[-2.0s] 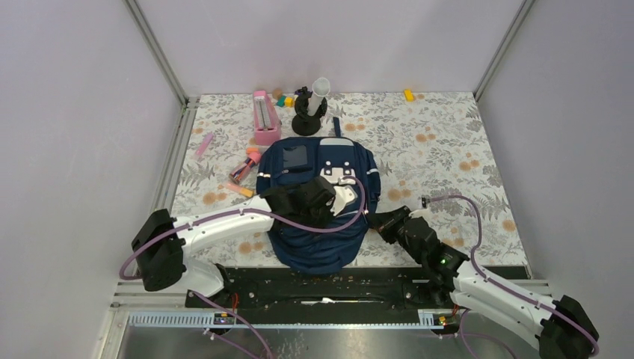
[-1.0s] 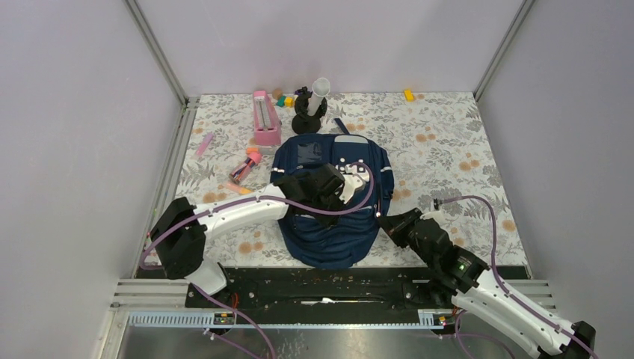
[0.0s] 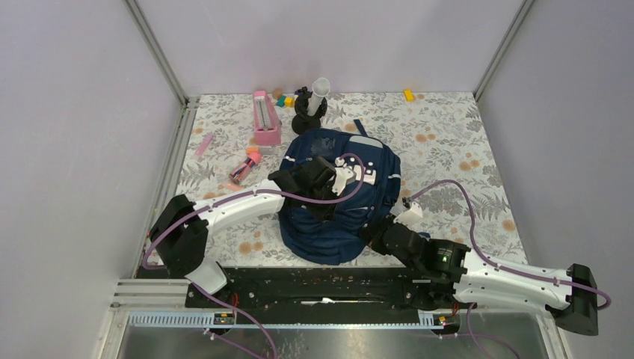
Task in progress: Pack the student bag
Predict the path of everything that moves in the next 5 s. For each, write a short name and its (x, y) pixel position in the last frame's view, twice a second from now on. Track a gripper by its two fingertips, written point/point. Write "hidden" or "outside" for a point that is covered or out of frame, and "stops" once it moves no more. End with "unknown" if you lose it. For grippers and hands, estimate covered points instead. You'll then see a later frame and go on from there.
robot's left gripper: (331, 217)/(332, 217) (328, 213)/(329, 214) (328, 212)/(329, 212) (328, 211)/(329, 212) (335, 203)/(336, 204) (335, 202)/(336, 203) (335, 201)/(336, 202) (327, 182)/(343, 205) (320, 211)/(331, 227) (324, 217)/(333, 230) (328, 213)/(335, 222)
robot's right gripper: (359, 232)/(360, 233) (345, 232)/(346, 232) (328, 230)/(329, 230) (317, 229)/(318, 229) (308, 228)/(327, 224) (358, 207)/(382, 210) (351, 200)/(366, 208) (356, 202)/(357, 203) stops

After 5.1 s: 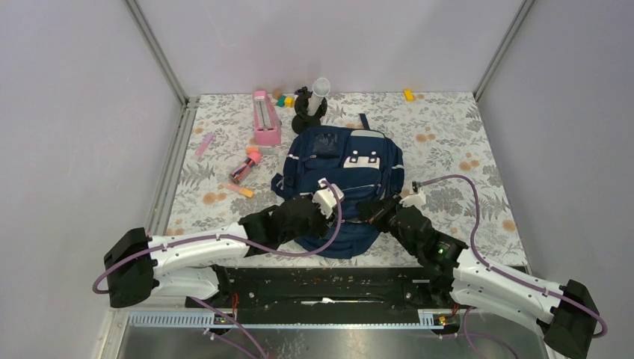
robot's left gripper: (328, 211)/(336, 219) (332, 214)/(340, 224) (332, 213)/(338, 219) (335, 217)/(336, 218) (334, 220)/(335, 221) (332, 222)/(333, 223) (332, 225)/(335, 227) (333, 226)/(336, 228) (331, 229)/(334, 231) (327, 258)/(328, 259) (332, 238)/(349, 247)
robot's right gripper: (359, 204)/(359, 204) (358, 203)/(358, 204) (358, 203)/(358, 204) (358, 203)/(358, 204) (358, 203)/(359, 204) (357, 204)/(358, 205) (359, 205)/(359, 206) (359, 204)/(360, 205) (358, 204)/(359, 204) (365, 191)/(366, 191) (366, 190)/(366, 190)

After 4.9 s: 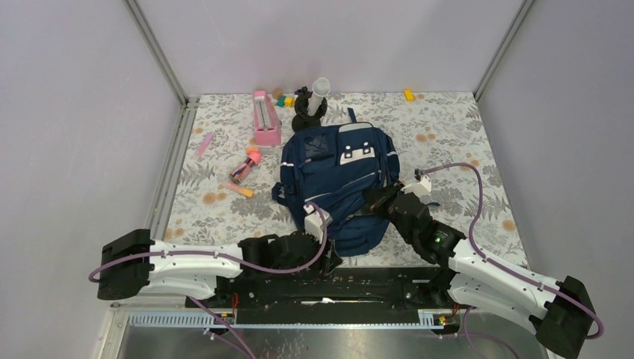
robot's left gripper: (329, 251)/(342, 259) (331, 225)/(349, 230) (340, 227)/(356, 228) (342, 224)/(357, 226) (348, 224)/(361, 229) (349, 227)/(358, 229) (356, 229)/(357, 230) (357, 230)/(363, 231) (360, 230)/(365, 231) stops

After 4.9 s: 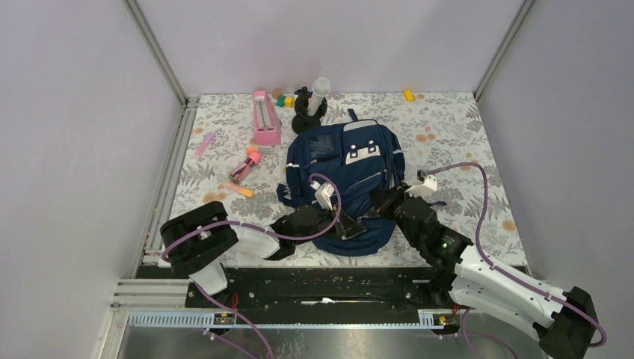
navy blue backpack: (345, 186) (357, 183) (361, 184) (363, 184) (365, 184) (368, 183) stops
robot's left gripper: (365, 228)/(365, 228) (349, 229)/(349, 229) (332, 222)/(333, 222) (319, 210)/(320, 210) (314, 198)/(315, 198) (315, 186)/(316, 186) (320, 176)/(320, 176) (323, 164)/(324, 164) (326, 158)/(327, 159) (286, 133)/(310, 138) (242, 168)/(271, 168)
robot's right gripper: (373, 190)/(374, 190) (380, 189)/(381, 190) (384, 187)/(384, 188) (384, 189)/(385, 189) (384, 194)/(384, 194) (383, 194)/(384, 194) (382, 193)/(383, 193) (383, 189)/(384, 189) (383, 188)/(384, 189) (389, 182)/(390, 182) (389, 177)/(390, 178)

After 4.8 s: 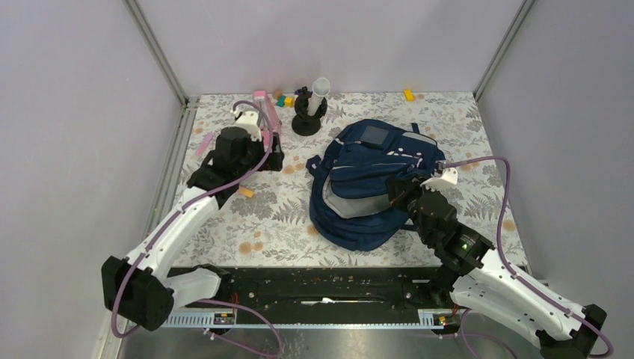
pink-capped tube of pens: hidden (245, 168) (245, 168) (245, 168) (244, 167) (239, 149) (291, 171) (347, 195) (375, 205) stops
robot's left gripper: (255, 152)/(283, 154) (229, 170)/(257, 172) (226, 166)/(251, 171) (233, 170)/(251, 174) (236, 170)/(247, 173) (237, 144)/(250, 146) (302, 212)/(311, 223) (341, 217)/(348, 230) (366, 196)/(373, 208) (365, 192)/(377, 213) (349, 192)/(368, 217)

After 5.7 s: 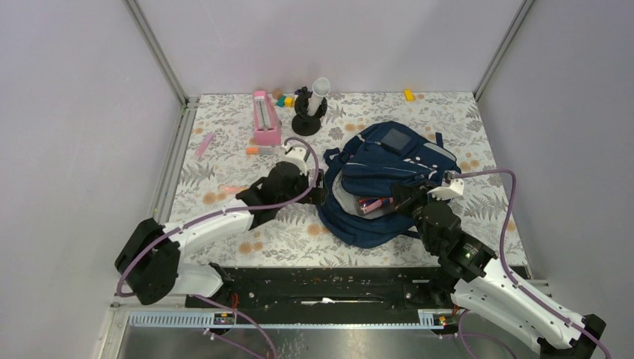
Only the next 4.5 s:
navy blue backpack: (383, 183) (383, 183) (381, 183) (364, 189) (361, 194) (366, 196) (373, 196) stops
pink-capped tube of pens: (375, 204) (375, 205) (375, 206) (380, 216) (386, 223) stops
robot's left gripper: (302, 186)/(328, 191) (315, 182)/(330, 182) (324, 183)/(324, 183) (318, 214)/(319, 214) (310, 228)/(332, 234) (301, 192)/(323, 203) (315, 185)/(328, 197) (326, 175)/(336, 189) (329, 182)/(336, 193) (331, 183)/(338, 195)
robot's right gripper: (394, 184)/(395, 185) (393, 186)/(394, 187) (392, 190)/(392, 190) (386, 199)/(386, 199) (397, 201)/(397, 202) (402, 194)/(403, 194) stops

